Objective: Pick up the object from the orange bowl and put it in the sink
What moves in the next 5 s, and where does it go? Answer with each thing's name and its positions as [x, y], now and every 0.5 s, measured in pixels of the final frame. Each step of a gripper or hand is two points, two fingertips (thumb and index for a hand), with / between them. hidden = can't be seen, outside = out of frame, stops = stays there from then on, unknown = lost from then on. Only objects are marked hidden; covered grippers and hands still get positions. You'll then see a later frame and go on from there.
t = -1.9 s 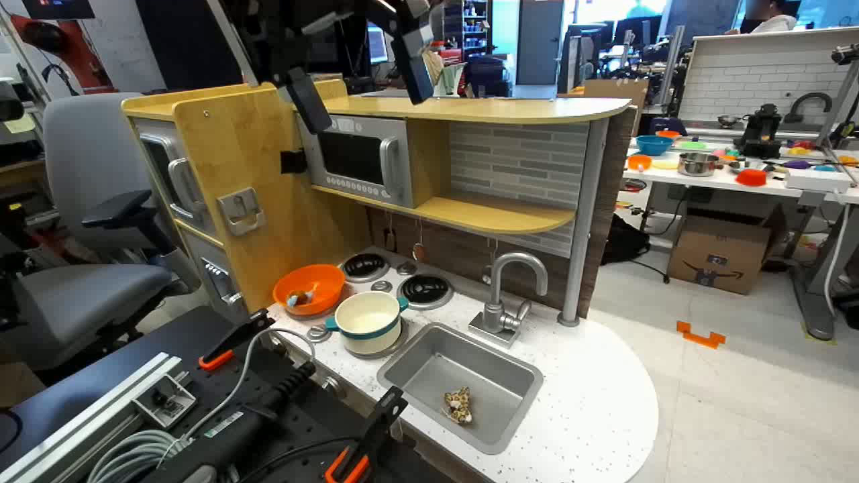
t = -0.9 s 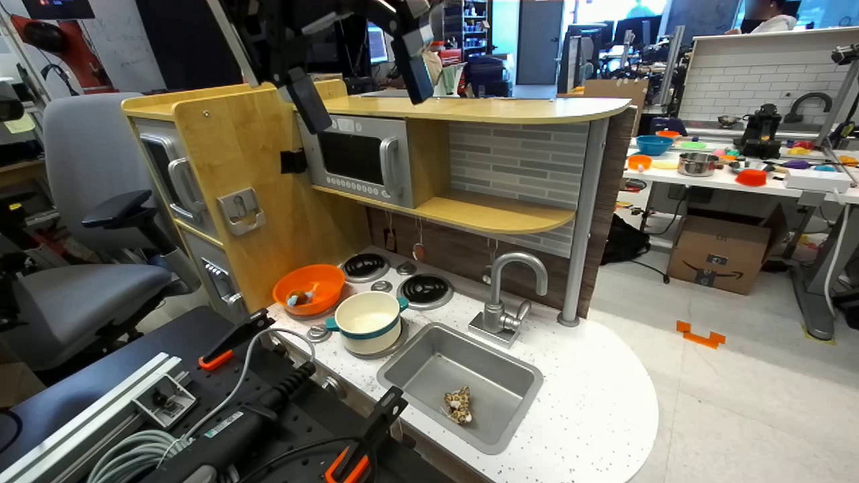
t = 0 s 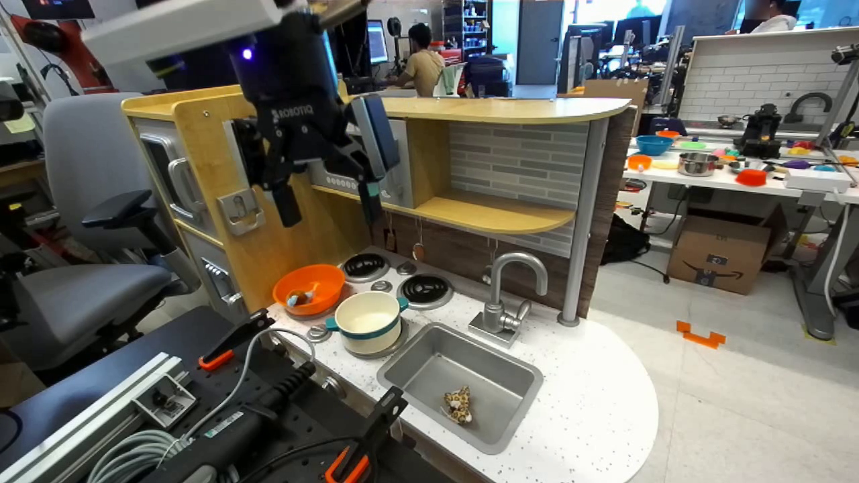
human hand: outside outside outside outside [839, 482]/[819, 475] [793, 482]/[770, 467] [748, 482]/[722, 459] [708, 480]/[682, 451] [744, 469]/[720, 449] [751, 476]/[725, 459] [765, 478]/[753, 464]
gripper: [377, 215]/[301, 219] [348, 261]/[282, 266] [332, 279]/[272, 283] [313, 286]/[257, 290] [307, 295]/[255, 298] [313, 285]/[265, 288] [314, 282]/[269, 285] [314, 288]/[272, 291] [316, 292]/[276, 293] [313, 291]/[296, 291] [306, 291]/[305, 291]

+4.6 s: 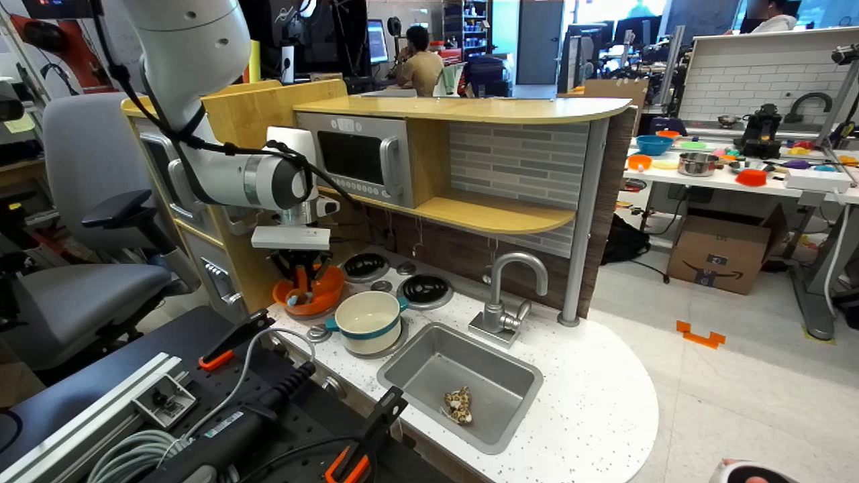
blue and brown plush toy: [302, 295] [301, 291] [301, 287] [295, 275] [306, 270] [345, 284] [384, 311] [413, 364] [423, 381] [426, 380] [430, 388]
human hand: [752, 478]/[725, 462] [768, 478]/[761, 464] [785, 479]/[796, 467] outside outside outside outside outside outside outside outside
gripper: [311, 291]/[298, 291] [306, 291]/[306, 292] [306, 286]/[306, 286] [294, 258]/[294, 258] [299, 256]/[298, 256] [338, 267]/[338, 267] [393, 295]/[392, 295] [420, 348]/[420, 347] [430, 370]/[429, 369] [432, 358]/[431, 357] [437, 372]/[434, 371]

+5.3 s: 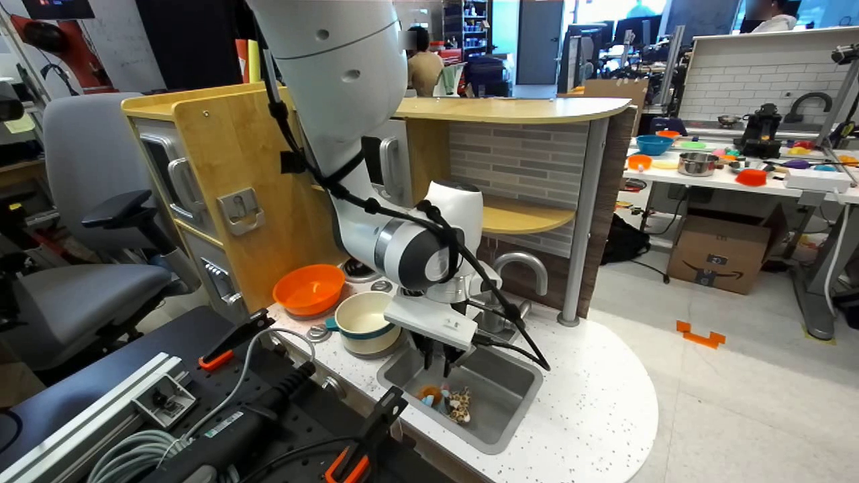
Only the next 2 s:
gripper: [446, 373]/[429, 367] [454, 360]/[413, 347] [432, 354]/[382, 338] [391, 306]/[338, 294] [341, 288]/[286, 276]

